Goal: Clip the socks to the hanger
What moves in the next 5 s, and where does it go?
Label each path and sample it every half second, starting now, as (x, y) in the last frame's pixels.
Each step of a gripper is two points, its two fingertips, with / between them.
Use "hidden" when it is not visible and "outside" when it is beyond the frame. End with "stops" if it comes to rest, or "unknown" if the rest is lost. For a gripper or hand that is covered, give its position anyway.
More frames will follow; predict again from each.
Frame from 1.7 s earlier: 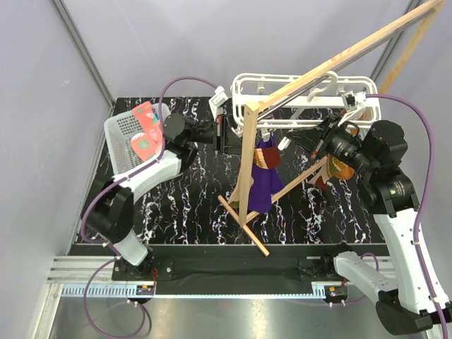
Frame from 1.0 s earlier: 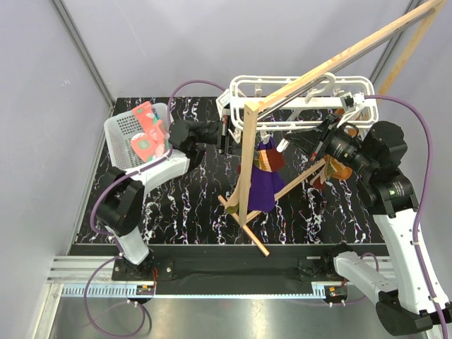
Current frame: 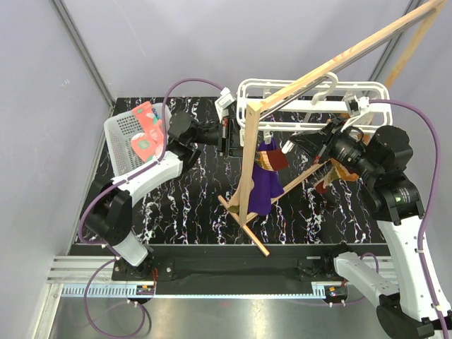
tan striped sock with maroon cuff: (254, 179) (254, 178) (254, 177) (256, 175) (258, 173) (263, 171) (281, 175) (294, 177) (291, 162) (284, 157) (287, 148)
white plastic clip hanger: (314, 106) (315, 105) (312, 103) (310, 101) (310, 101) (319, 100) (326, 102) (329, 101) (331, 104) stops
robot's left gripper: (261, 156)/(261, 156) (262, 154)/(262, 154) (262, 153)/(262, 153) (263, 152)/(263, 152) (266, 148)/(266, 148) (271, 151)/(271, 151) (272, 157)/(271, 161) (249, 166)/(255, 171) (234, 138)/(245, 149) (247, 105)/(260, 116) (261, 79)/(270, 92)
robot's right gripper: (293, 137)/(293, 137) (294, 136)/(294, 136) (292, 134)/(292, 134) (290, 134)/(290, 134) (291, 133)/(291, 133) (286, 140)/(291, 137) (285, 152)/(299, 146) (302, 164)/(320, 160) (300, 169)/(313, 164) (299, 167)/(311, 158) (301, 169)/(314, 159)

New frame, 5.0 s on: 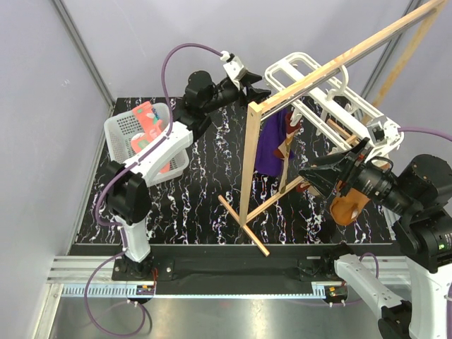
tan striped sock with maroon cuff: (287, 147) (284, 156) (288, 155) (299, 172) (308, 166) (309, 173) (306, 172) (307, 174) (304, 166) (307, 171) (308, 170)
white plastic clip hanger: (333, 105) (335, 107) (334, 107) (337, 99) (340, 95) (339, 94) (340, 92) stops
wooden rack: (323, 117) (323, 117) (323, 117) (323, 117) (323, 117) (323, 117) (323, 117) (314, 115) (306, 114) (306, 114) (310, 112)
robot's left gripper: (262, 79)/(271, 91) (272, 92)/(274, 96) (266, 104)/(267, 106) (275, 131)/(276, 133) (282, 147)/(283, 150) (282, 150)/(284, 153) (284, 154)/(286, 157) (267, 145)/(277, 159) (221, 138)/(232, 145) (198, 162)/(198, 162) (216, 198)/(216, 198)
robot's right gripper: (301, 169)/(314, 159) (302, 171)/(314, 161) (298, 169)/(308, 161) (282, 143)/(290, 141) (282, 137)/(290, 138) (278, 142)/(289, 142) (274, 142)/(285, 143) (280, 140)/(280, 140) stops

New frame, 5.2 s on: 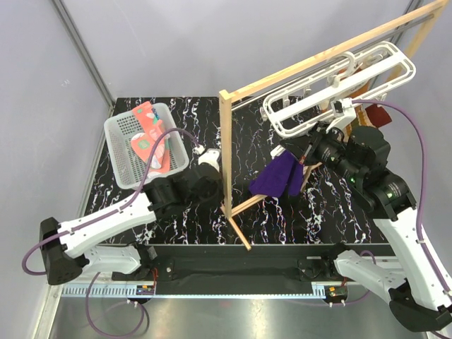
pink sock with green patches: (147, 142) (147, 142) (147, 142) (147, 142) (149, 144) (152, 136) (180, 143) (215, 162) (239, 171) (252, 172) (254, 171)
robot's left gripper: (224, 197)/(224, 197) (213, 187)/(217, 188) (146, 157)/(163, 151) (153, 116)/(165, 114) (156, 124)/(165, 123) (161, 128)/(161, 128) (177, 106)/(177, 106) (231, 147)/(231, 147) (252, 154)/(252, 154) (256, 158)/(256, 158) (259, 156)/(259, 156)
robot's right gripper: (284, 142)/(284, 142) (286, 141)/(286, 141) (285, 141)/(285, 141) (285, 142)/(285, 142) (283, 142)/(283, 142) (283, 142)/(283, 142) (282, 143)/(282, 143) (280, 143)/(280, 143) (278, 144)/(278, 144) stops

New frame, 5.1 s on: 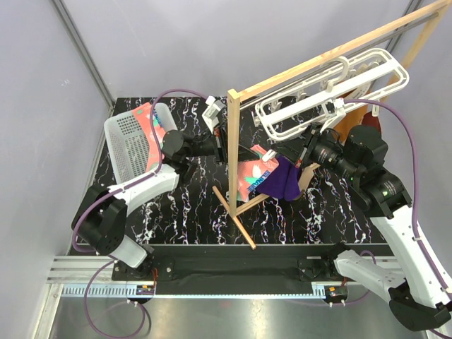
tan striped sock with maroon cuff: (305, 171) (304, 171) (303, 170) (305, 172) (309, 174) hidden (323, 180) hidden hidden (333, 147) (316, 139)
pink sock with green patches: (254, 171) (256, 171) (257, 175) (260, 176) (265, 177) (272, 182) (282, 187) (285, 189) (286, 189) (285, 188) (282, 191)
white plastic clip hanger: (332, 94) (332, 95) (328, 96) (332, 96) (338, 96) (339, 97) (344, 98) (346, 99) (342, 101) (326, 103) (316, 104)
wooden rack: (318, 111) (318, 111) (318, 113) (319, 114) (320, 115) (320, 115) (322, 117) (323, 117) (323, 118) (319, 117) (311, 118)
robot's left gripper: (259, 156)/(259, 156) (262, 154)/(262, 154) (262, 153)/(262, 155) (262, 151)/(261, 156) (241, 145)/(246, 153) (231, 134)/(239, 143) (262, 144)/(268, 158) (281, 142)/(287, 155) (286, 152)/(286, 152) (276, 151)/(276, 151) (279, 159)/(279, 159)
robot's right gripper: (275, 146)/(275, 146) (274, 146)/(275, 146) (271, 149)/(278, 148) (270, 150)/(280, 148) (273, 153)/(284, 151) (284, 155)/(297, 153) (302, 159)/(318, 158) (308, 161)/(324, 160) (308, 162)/(325, 160) (316, 166)/(335, 163) (294, 195)/(315, 186)

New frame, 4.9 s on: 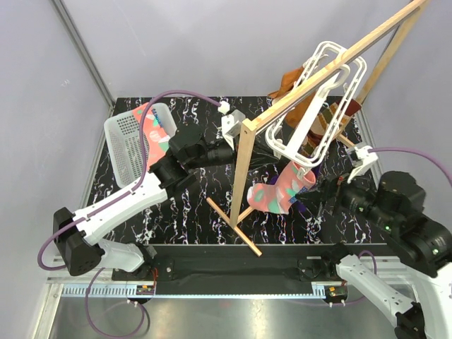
tan striped sock with maroon cuff: (316, 140) (323, 133) (310, 127) (309, 127) (309, 128) (293, 124) (292, 124) (291, 118) stops
pink sock with green patches: (282, 191) (288, 187) (310, 189) (306, 192) (296, 194) (301, 193) (299, 193) (298, 195) stops
white plastic clip hanger: (316, 105) (318, 102) (311, 98) (305, 97) (300, 97) (294, 95) (295, 93) (297, 88) stops
wooden rack: (311, 118) (310, 117) (305, 115) (299, 115) (294, 115) (292, 114) stops
robot's left gripper: (279, 159)/(279, 159) (278, 158)/(278, 158) (280, 159)/(280, 159) (280, 164)/(280, 164) (280, 175)/(280, 175) (282, 175)/(282, 175) (281, 174)/(281, 174) (242, 141)/(246, 148) (175, 118)/(188, 114) (151, 123)/(162, 117) (149, 123)/(160, 116)
robot's right gripper: (297, 194)/(319, 184) (313, 171)/(314, 171) (332, 159)/(340, 160) (308, 181)/(327, 175) (284, 180)/(294, 171) (282, 167)/(291, 161) (284, 159)/(284, 159) (285, 155)/(285, 155) stops

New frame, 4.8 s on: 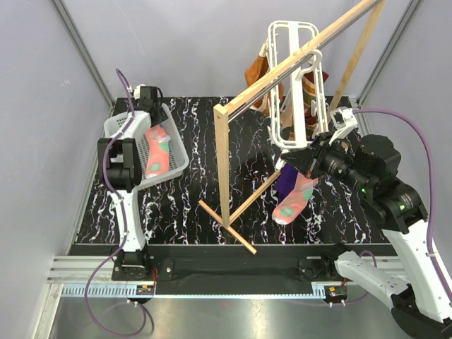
pink sock with green patches: (153, 138) (155, 146) (156, 151) (160, 156) (159, 158) (157, 154) (158, 155) (159, 154) (147, 133) (222, 160) (238, 176)
white plastic clip hanger: (297, 86) (297, 86) (297, 86) (297, 85) (296, 87) (296, 87) (295, 85) (294, 85) (293, 85) (289, 83) (288, 81)
robot's left gripper: (148, 126)/(160, 119) (146, 128)/(153, 123) (150, 134)/(150, 134) (153, 143)/(155, 142) (144, 154)/(155, 143) (133, 146)/(142, 134) (137, 149)/(142, 141) (141, 142)/(141, 142) (153, 113)/(153, 113) (220, 152)/(220, 152) (243, 170)/(243, 170)
robot's right gripper: (286, 155)/(286, 155) (286, 155)/(286, 155) (285, 155)/(285, 155) (284, 155)/(284, 155) (284, 157)/(284, 157) (283, 157)/(283, 157) (282, 157)/(282, 157) (282, 157)/(282, 157) (281, 157)/(281, 157) (277, 155)/(277, 155) (274, 154)/(274, 154)

